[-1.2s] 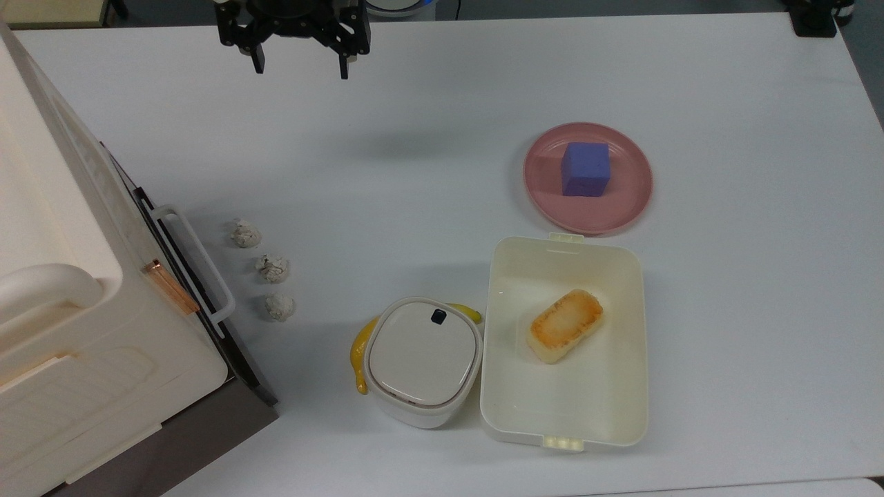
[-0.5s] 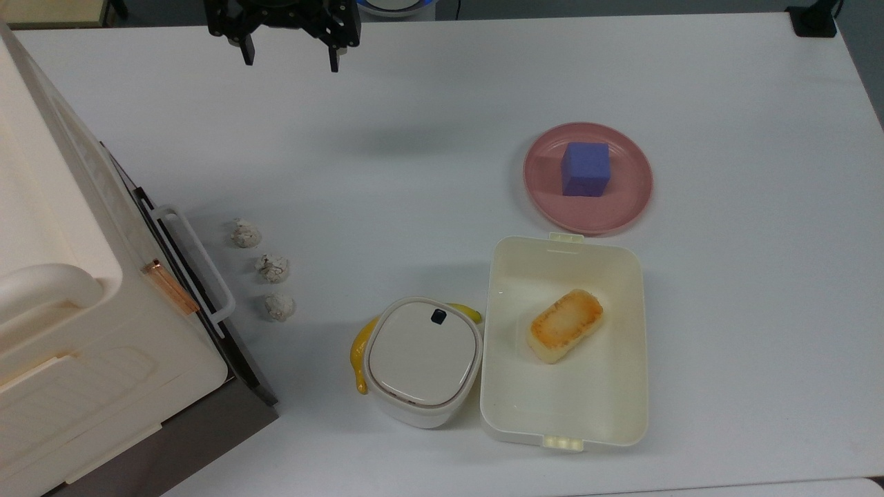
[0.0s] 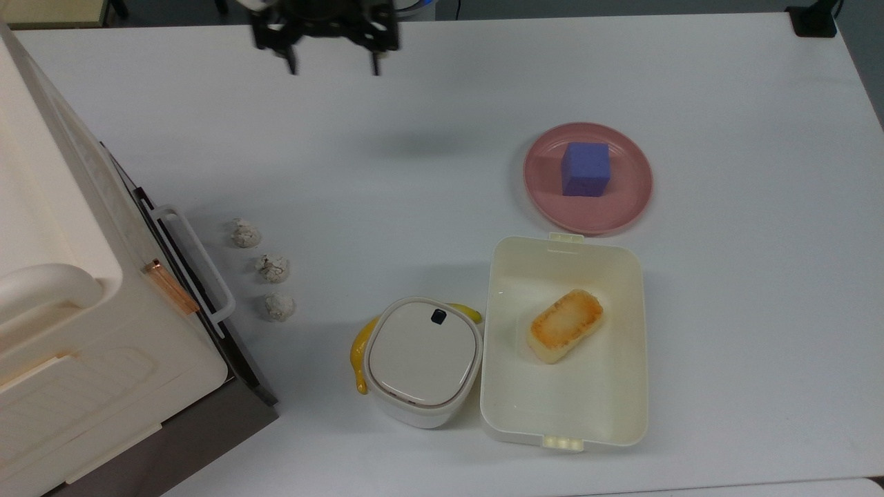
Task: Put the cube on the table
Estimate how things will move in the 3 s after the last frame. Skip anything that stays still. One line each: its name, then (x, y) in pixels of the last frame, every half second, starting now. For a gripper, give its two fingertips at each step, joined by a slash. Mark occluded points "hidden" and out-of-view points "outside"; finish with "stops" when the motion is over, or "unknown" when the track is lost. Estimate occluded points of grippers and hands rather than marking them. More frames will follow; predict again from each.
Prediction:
purple cube: (586, 168) (586, 168) (586, 168) (587, 168) (592, 169) (568, 170) (454, 184)
gripper: (300, 66)/(374, 68) (444, 101)/(514, 101) (542, 152)/(602, 147) (564, 166)/(621, 162) (582, 162)/(620, 160) (568, 161)/(594, 160) (435, 169)/(464, 170)

